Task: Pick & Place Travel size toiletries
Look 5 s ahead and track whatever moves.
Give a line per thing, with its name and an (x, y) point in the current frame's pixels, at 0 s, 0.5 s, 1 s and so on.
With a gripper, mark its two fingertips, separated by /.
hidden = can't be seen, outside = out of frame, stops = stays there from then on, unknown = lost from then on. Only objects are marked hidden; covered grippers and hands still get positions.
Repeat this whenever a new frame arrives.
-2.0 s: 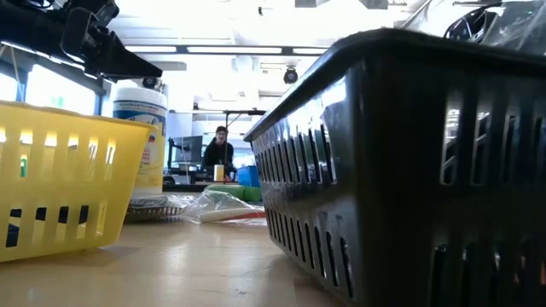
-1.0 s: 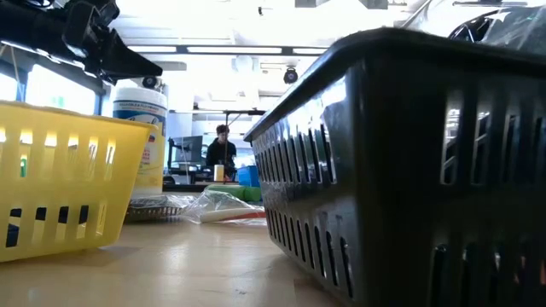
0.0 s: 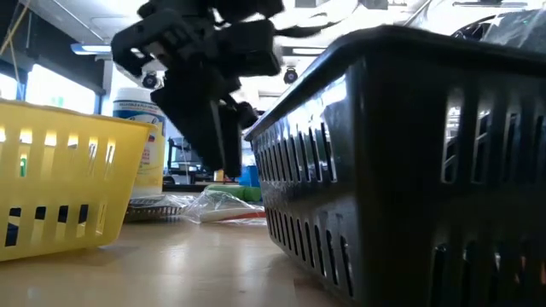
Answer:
robot's left gripper: (235, 173)/(220, 166) (266, 184)/(238, 173) (267, 228)/(235, 229) (256, 241)/(245, 245) (242, 208)/(239, 209) (272, 92)/(270, 92) (278, 91)/(278, 90) (280, 128)/(281, 127) (262, 143)/(264, 143) (262, 151)/(264, 150) (261, 163)/(264, 162)

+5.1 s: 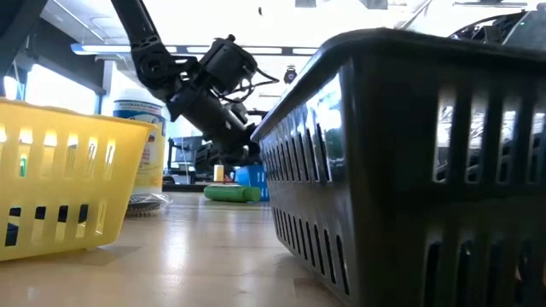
robot's left gripper: (262, 165)/(266, 164) (270, 162)/(279, 158) (274, 165)/(280, 163) (282, 150)/(282, 150) (258, 126)/(258, 126) (254, 150)/(254, 150) (255, 156)/(260, 153) (258, 108)/(268, 106) (222, 22)/(221, 22) (174, 28)/(174, 28) (155, 76)/(155, 76)

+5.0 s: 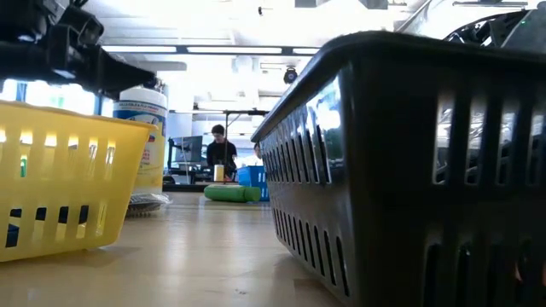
robot's left gripper: (155, 76)/(155, 76) (150, 102)/(150, 102) (150, 103)/(150, 103) (152, 65)/(152, 65) (151, 73)/(151, 73) (152, 66)/(152, 66) (151, 66)/(151, 66) (151, 67)/(151, 67) (151, 67)/(151, 67) (151, 67)/(151, 67) (152, 58)/(152, 58)
robot's right gripper: (397, 97)/(397, 97) (397, 99)/(397, 99) (395, 97)/(395, 97) (393, 89)/(393, 89) (354, 92)/(354, 92) (351, 106)/(351, 106) (392, 166)/(393, 167) (405, 212)/(409, 209) (411, 231)/(412, 226) (392, 214)/(394, 212) (318, 100)/(317, 107)

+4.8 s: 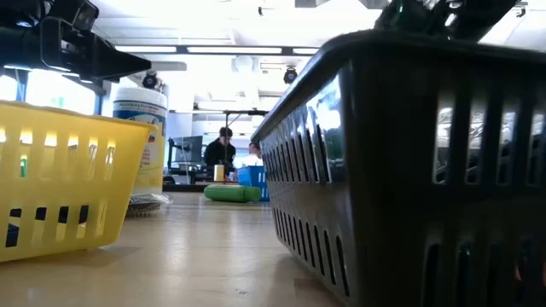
robot's left gripper: (151, 66)/(151, 66) (152, 59)/(152, 59) (152, 61)/(152, 61) (149, 74)/(149, 74) (150, 72)/(150, 72) (150, 71)/(150, 71) (150, 74)/(150, 74) stops
robot's right gripper: (342, 152)/(344, 157) (334, 140)/(334, 142) (332, 182)/(317, 174) (331, 209)/(311, 198) (345, 210)/(324, 207) (340, 198)/(319, 187) (326, 185)/(328, 190) (334, 214)/(342, 213) (325, 200)/(330, 197) (334, 192)/(346, 193) (336, 228)/(347, 226)

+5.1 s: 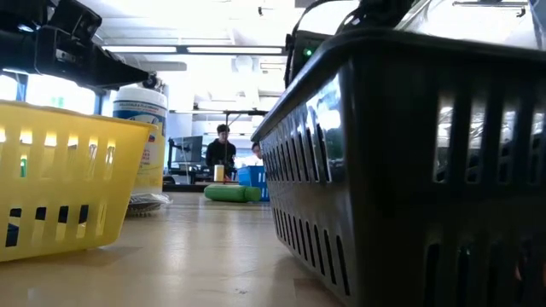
green travel bottle: hidden hidden (258, 115) (229, 38) (223, 24) (223, 26) (223, 29) (200, 38) (163, 49) (129, 83) (77, 110)
robot's left gripper: (149, 77)/(149, 77) (149, 75)/(149, 75) (153, 48)/(153, 48) (187, 30)/(170, 14) (240, 20)/outside (244, 14)/(236, 3) (241, 15)/(236, 7) (234, 15)/(229, 9) (189, 42)/(187, 34) (150, 84)/(152, 75) (102, 118)/(110, 110)
robot's right gripper: (337, 234)/(346, 230) (325, 230)/(328, 228) (252, 142)/(256, 150) (218, 55)/(222, 65) (215, 38)/(218, 49) (215, 35)/(218, 46) (217, 50)/(221, 59) (223, 67)/(228, 82) (248, 116)/(254, 122) (325, 69)/(324, 70) (372, 56)/(371, 56)

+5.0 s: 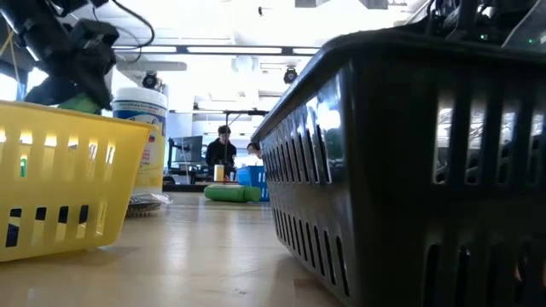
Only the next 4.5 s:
robot's left gripper: (102, 118)/(110, 110) (64, 139)/(77, 133) (59, 153)/(73, 151) (55, 154)/(78, 151) (156, 88)/(154, 84) (174, 28)/(174, 27) (164, 49)/(164, 49) (150, 52)/(150, 52) (148, 88)/(148, 88) (147, 98)/(147, 98)
robot's right gripper: (372, 56)/(371, 56) (371, 63)/(370, 63) (372, 56)/(372, 57) (375, 51)/(374, 52) (376, 50)/(376, 51) (376, 59)/(376, 59) (390, 53)/(390, 53) (398, 73)/(398, 74) (396, 86)/(396, 86) (384, 111)/(384, 111)

